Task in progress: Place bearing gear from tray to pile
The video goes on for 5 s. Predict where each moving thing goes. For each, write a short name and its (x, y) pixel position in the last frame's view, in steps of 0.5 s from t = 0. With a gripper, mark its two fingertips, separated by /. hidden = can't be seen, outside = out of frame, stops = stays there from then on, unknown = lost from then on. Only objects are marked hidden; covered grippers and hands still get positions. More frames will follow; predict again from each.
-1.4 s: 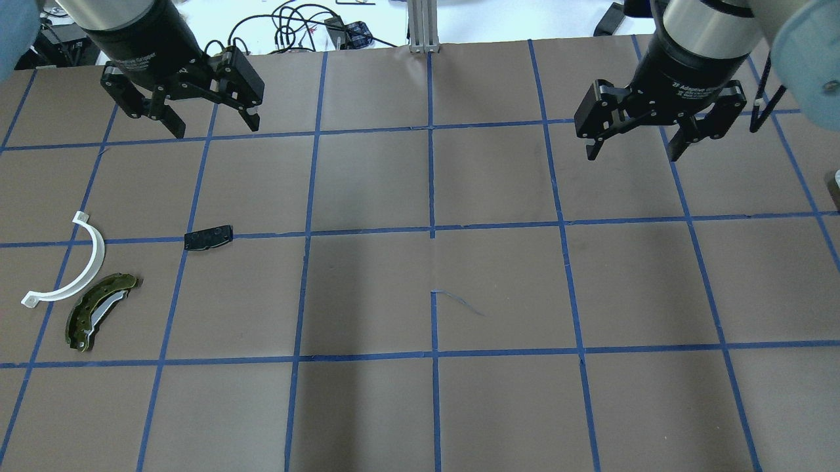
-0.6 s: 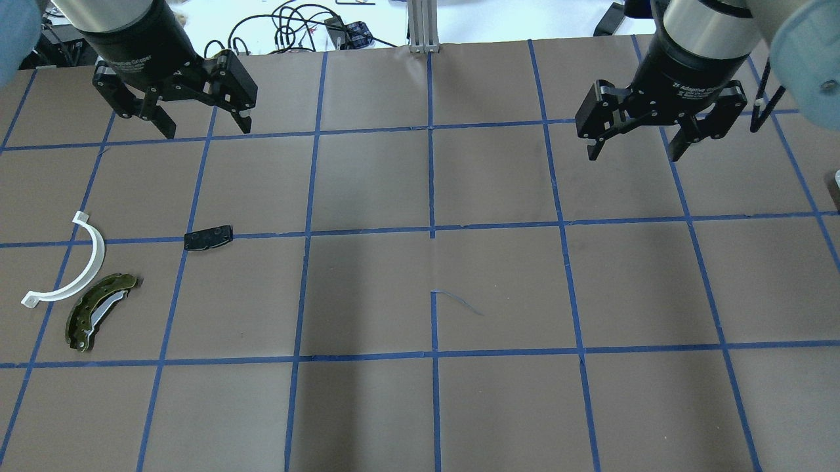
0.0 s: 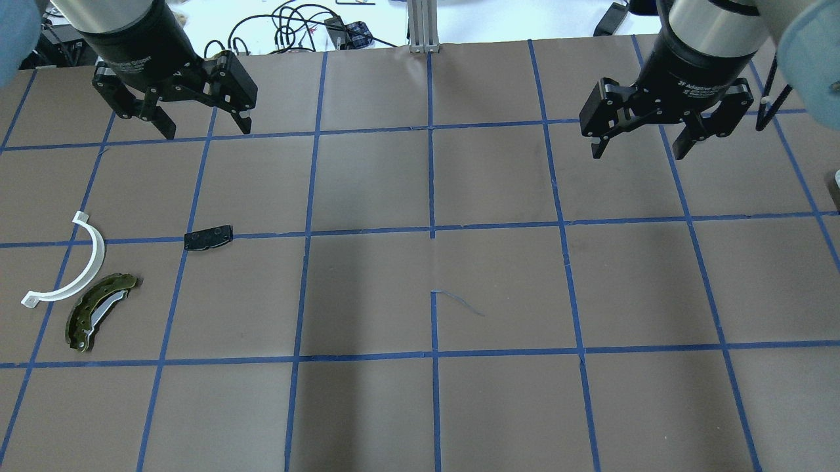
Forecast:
robot's left gripper: (177, 134)/(246, 129) (177, 134)/(246, 129) (177, 135)/(246, 129) (176, 134)/(245, 129) (176, 134)/(245, 129) (175, 132)/(243, 128) (199, 135)/(227, 133) (213, 133)/(213, 133) (212, 134)/(212, 134) (199, 137)/(228, 135) (176, 134)/(244, 127)
robot's right gripper: (597, 152)/(673, 153) (600, 152)/(676, 153) (648, 139)/(725, 144) (742, 136)/(815, 135) outside outside outside outside outside outside outside

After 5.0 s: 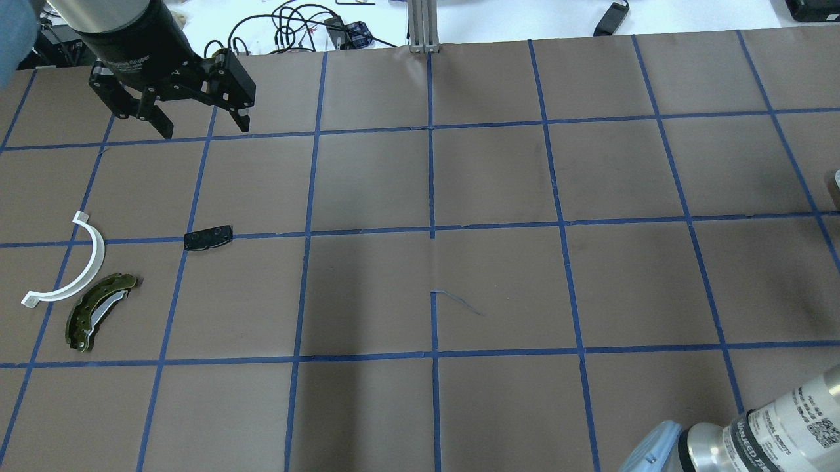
small black bearing gear: hidden hidden hidden hidden hidden hidden (657, 181) (542, 200) (446, 235) (403, 268) (392, 278)
robot's right gripper: outside outside outside outside outside (783, 165)/(796, 164) (652, 176)/(665, 176) (531, 191)/(544, 192) (439, 234)/(452, 236) (392, 273)/(405, 275) (385, 258)/(420, 264)

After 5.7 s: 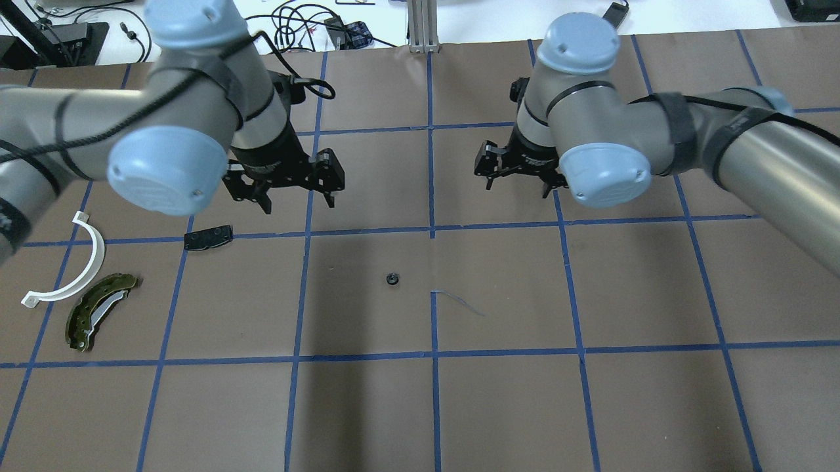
small black bearing gear: (392, 278) (392, 278) (392, 278) (392, 278) (392, 278) (391, 277) (328, 259) (264, 257) (211, 265) (182, 271) (183, 272)
robot's left gripper: (271, 209)/(328, 203) (335, 273)/(385, 267) (353, 283)/(400, 277) (364, 281)/(410, 276) (376, 280)/(400, 277) (380, 274)/(392, 273) (289, 252)/(301, 251) (203, 253)/(215, 252) (174, 265)/(186, 266) (173, 269)/(191, 269) (154, 239)/(201, 239)
robot's right gripper: (492, 185)/(543, 193) (615, 173)/(671, 174) (754, 185)/(808, 176) outside outside outside outside outside outside outside outside

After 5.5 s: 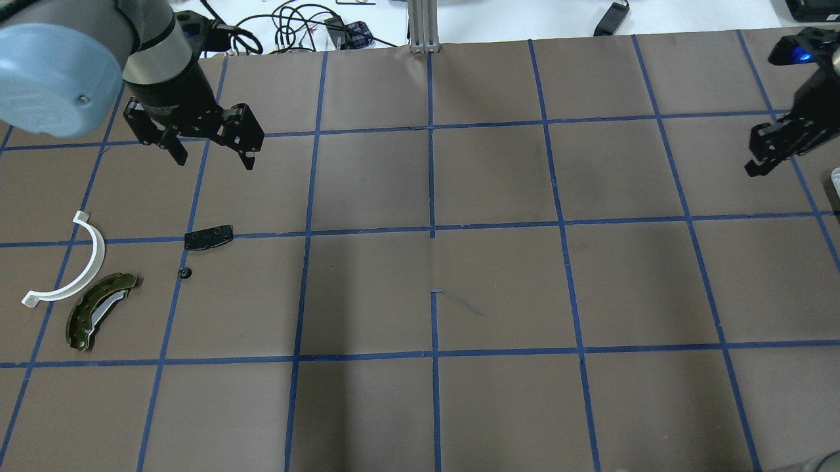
small black bearing gear: (756, 172) (659, 192) (552, 208) (467, 234) (404, 271) (390, 286) stops
robot's left gripper: (186, 164)/(248, 168) (206, 153)/(270, 156) (207, 153)/(271, 156) (208, 154)/(272, 157) (208, 154)/(272, 157) (207, 155)/(271, 157) (215, 168)/(277, 171) (256, 215)/(312, 216) (336, 252)/(386, 247) (362, 284)/(410, 279) (364, 292)/(410, 287)
robot's right gripper: (759, 169)/(766, 168) (653, 192)/(661, 191) (550, 205)/(558, 205) (464, 231)/(472, 232) (391, 276)/(398, 276) (372, 280)/(382, 280) (366, 250)/(409, 252) (439, 203)/(490, 205) (516, 191)/(574, 195) (561, 189)/(625, 192) (573, 180)/(640, 184)

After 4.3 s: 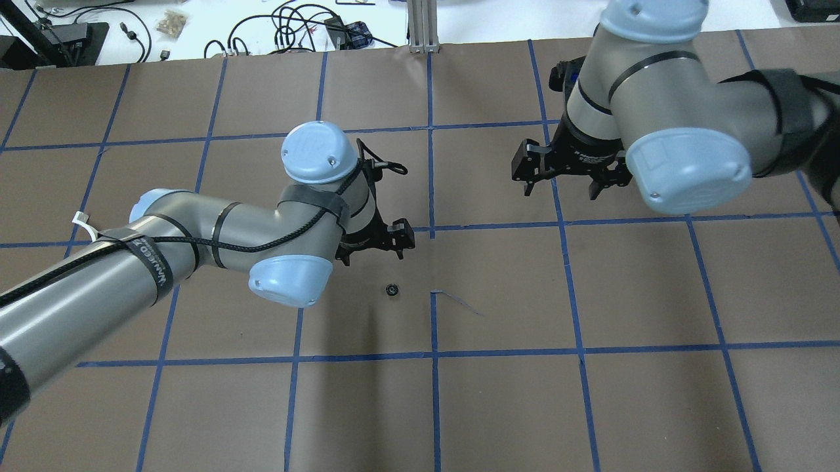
small black bearing gear: (391, 290) (391, 290) (391, 290) (391, 290) (383, 274) (345, 232) (242, 240) (156, 262) (142, 279) (157, 286) (163, 291)
robot's left gripper: (360, 271)/(408, 265) (363, 290)/(410, 285) (366, 292)/(410, 287) (384, 290)/(396, 288) (380, 256)/(392, 254) (340, 222)/(354, 221) (240, 238)/(254, 238) (135, 261)/(147, 263) (138, 278)/(149, 279) (156, 288)/(166, 289) (144, 283)/(172, 286)
robot's right gripper: (547, 189)/(609, 193) (569, 185)/(635, 189) (581, 180)/(649, 183) (587, 181)/(656, 183) (589, 184)/(660, 187) stops

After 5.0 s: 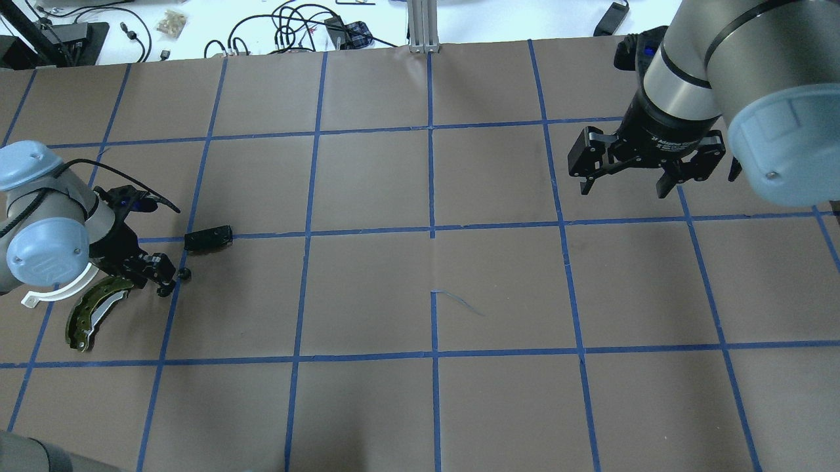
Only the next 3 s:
robot's left gripper: (146, 284)/(172, 287) (127, 248)/(172, 251) (104, 169)/(163, 177) (154, 165)/(221, 164) (207, 169)/(274, 168) (200, 167)/(264, 164) (197, 171)/(262, 168)

